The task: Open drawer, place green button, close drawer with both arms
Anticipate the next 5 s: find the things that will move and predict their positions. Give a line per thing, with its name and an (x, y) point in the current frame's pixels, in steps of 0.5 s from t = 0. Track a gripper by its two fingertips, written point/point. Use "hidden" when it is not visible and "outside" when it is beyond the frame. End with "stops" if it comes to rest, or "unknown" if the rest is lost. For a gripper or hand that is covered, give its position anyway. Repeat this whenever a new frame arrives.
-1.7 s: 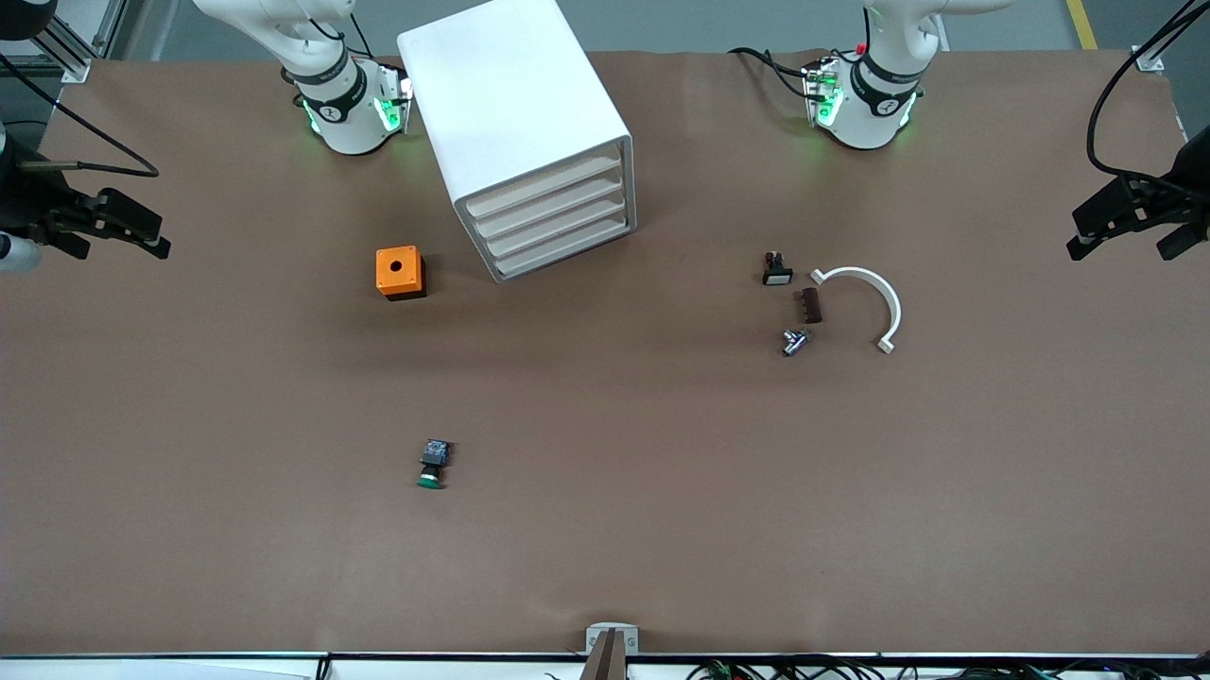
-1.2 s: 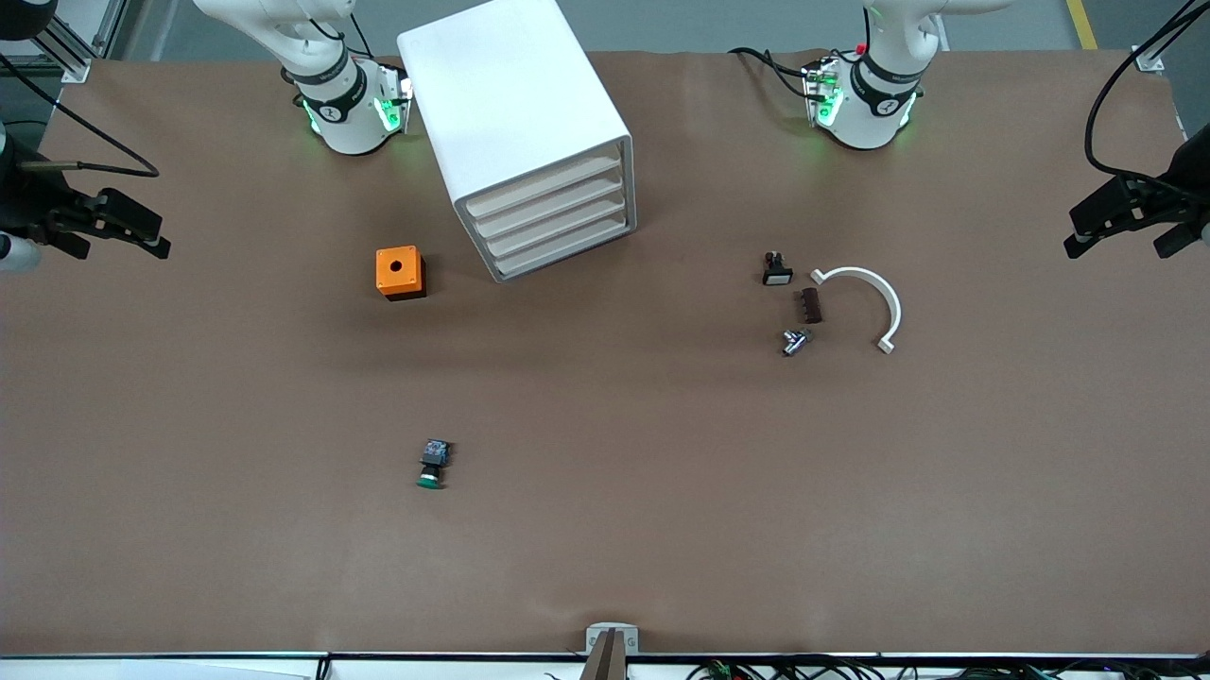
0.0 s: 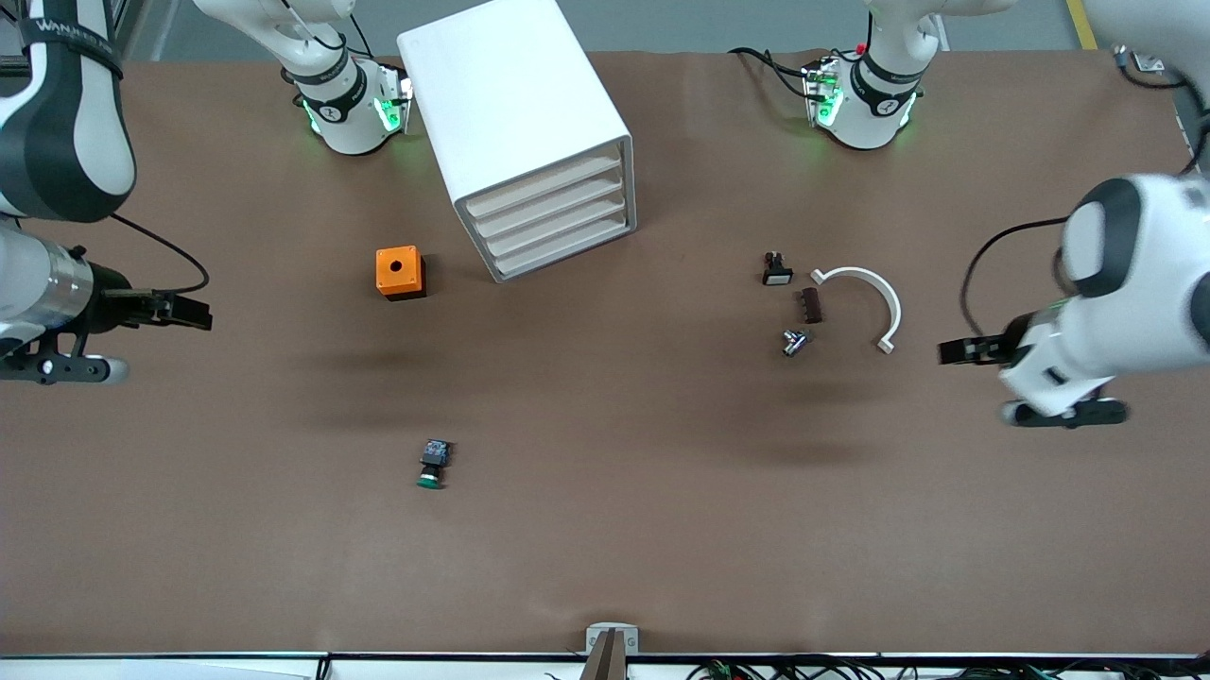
green push button: (435, 463) (435, 463) (435, 463) (435, 463) (435, 463) (435, 463) (419, 452) (397, 438) (372, 409) (361, 327) (420, 285)
robot's left gripper: (943, 358)/(1006, 354) (811, 355)/(867, 341) (706, 331)/(751, 299) (659, 335)/(688, 289) (630, 336)/(638, 288) (610, 310)/(606, 272) (602, 269)/(600, 250) (598, 244)/(596, 228) (590, 223)/(587, 208) (584, 209)/(583, 197) (582, 200)/(581, 196)
robot's right gripper: (139, 321)/(206, 323) (256, 398)/(312, 406) (354, 433)/(406, 440) (381, 442)/(431, 454) (404, 448)/(452, 461) (409, 447)/(453, 460) (422, 453)/(446, 460) (413, 447)/(435, 454) (362, 395)/(387, 404) (350, 292)/(373, 306) (432, 264)/(451, 282)

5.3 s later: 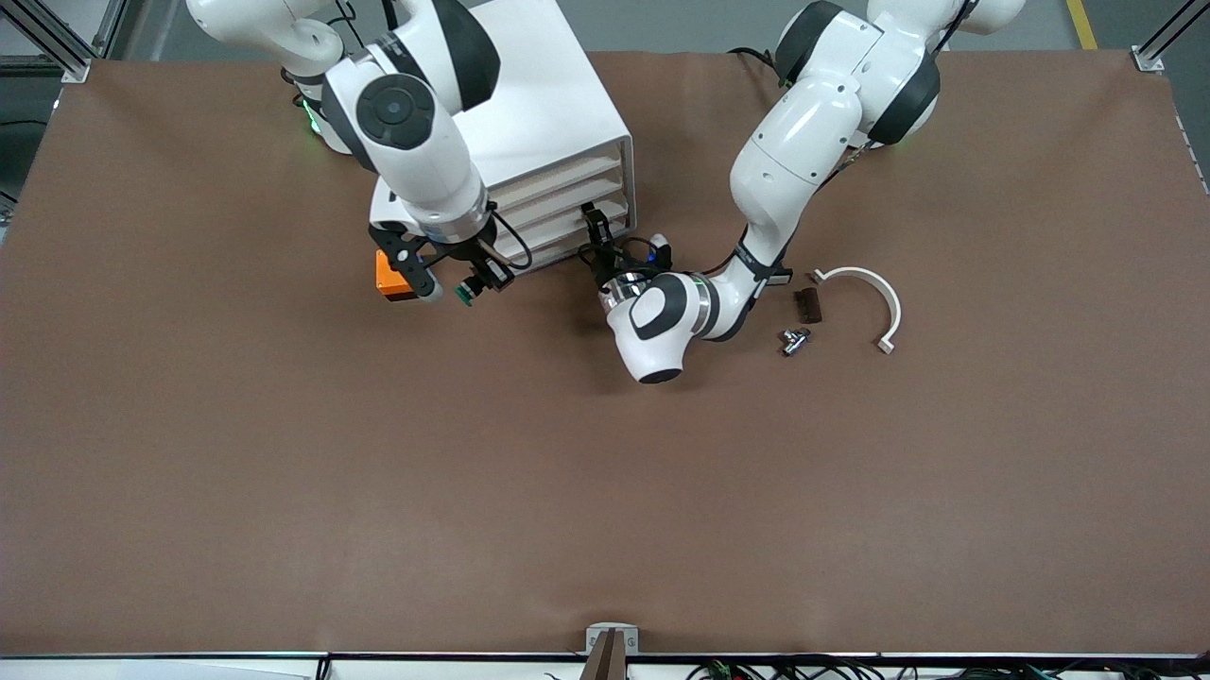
green push button: (475, 281) (511, 273) (539, 264) (567, 257) (601, 254) (615, 260) stops
white drawer: (543, 198) (547, 206) (555, 223) (564, 242) (570, 255) stops
robot's left gripper: (585, 205)/(584, 203) (592, 218)/(591, 216) (606, 243)/(605, 240) (624, 272)/(623, 268) (626, 282)/(626, 276) (632, 303)/(634, 277) (651, 336)/(662, 303) (658, 356)/(682, 311) (662, 389)/(691, 345) (659, 420)/(695, 383) (643, 425)/(685, 396)
robot's right gripper: (483, 266)/(499, 284) (526, 256)/(539, 275) (545, 251)/(558, 270) (571, 245)/(583, 264) (606, 242)/(616, 260) (618, 247)/(628, 265) (618, 248)/(637, 282) (551, 273)/(587, 314) (389, 295)/(446, 324) (250, 307)/(316, 320) (127, 308)/(197, 310)

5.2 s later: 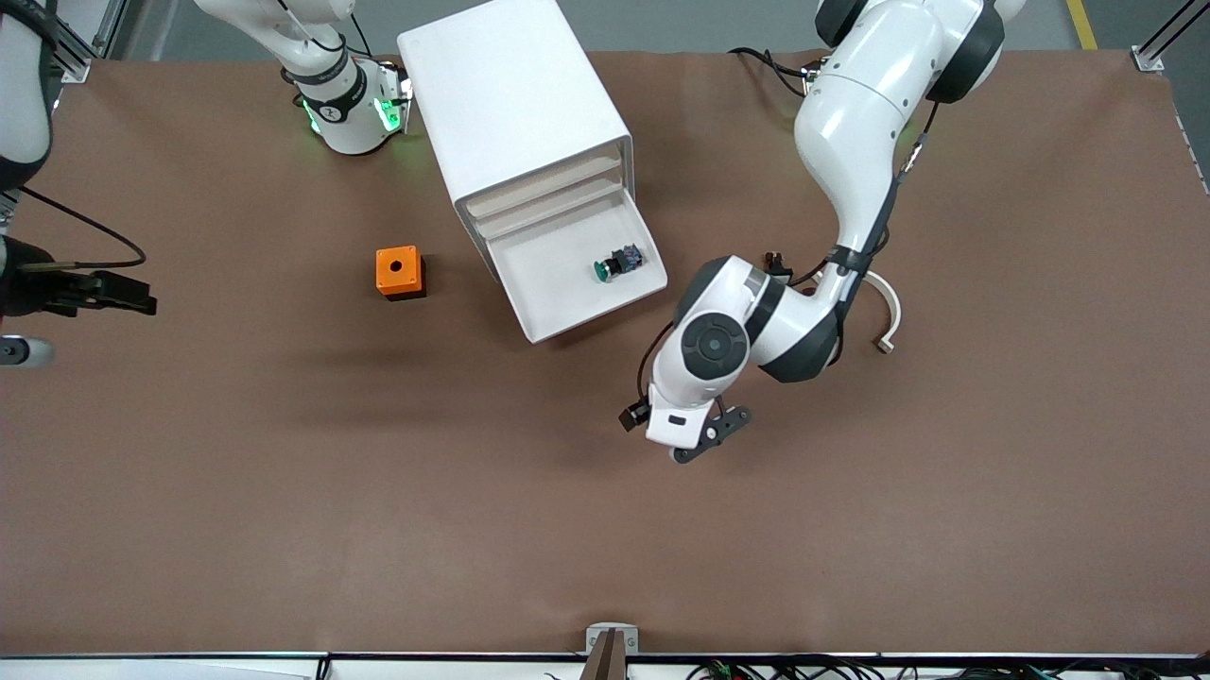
white drawer: (571, 257) (571, 257) (567, 247) (552, 218) (544, 201) stops
robot's left gripper: (636, 418)/(680, 391) (597, 370)/(642, 346) (565, 326)/(610, 306) (547, 291)/(592, 273) (539, 272)/(584, 254) (530, 258)/(573, 238) (528, 252)/(570, 230) (528, 255)/(569, 232) (539, 293)/(584, 266) (639, 316)/(692, 286) (820, 283)/(884, 269)
robot's right gripper: (79, 309)/(152, 307) (59, 306)/(132, 305) (28, 308)/(107, 307) (17, 270)/(98, 269) (32, 259)/(112, 256) (69, 243)/(144, 239) stops

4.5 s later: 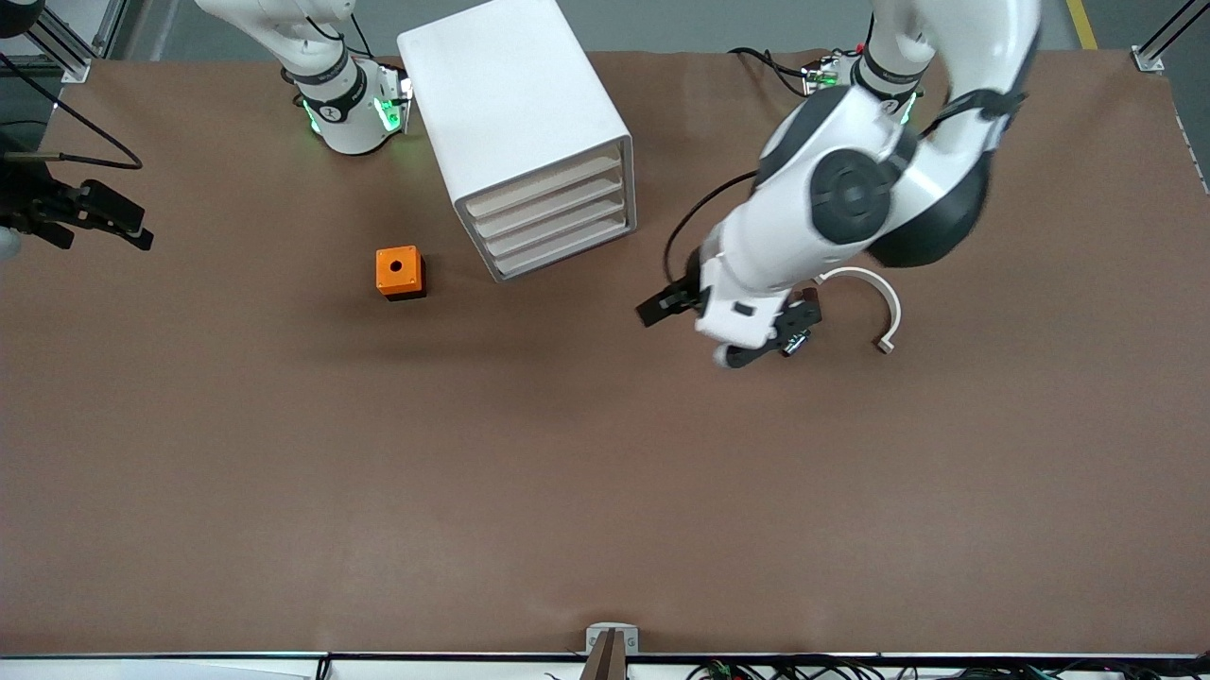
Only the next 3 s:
robot's left gripper: (649, 314)/(703, 285) (832, 284)/(896, 271) (953, 283)/(1020, 279) (997, 260)/(1066, 257) (1020, 274)/(1091, 269) (1053, 275)/(1128, 269) (1063, 272)/(1142, 265)

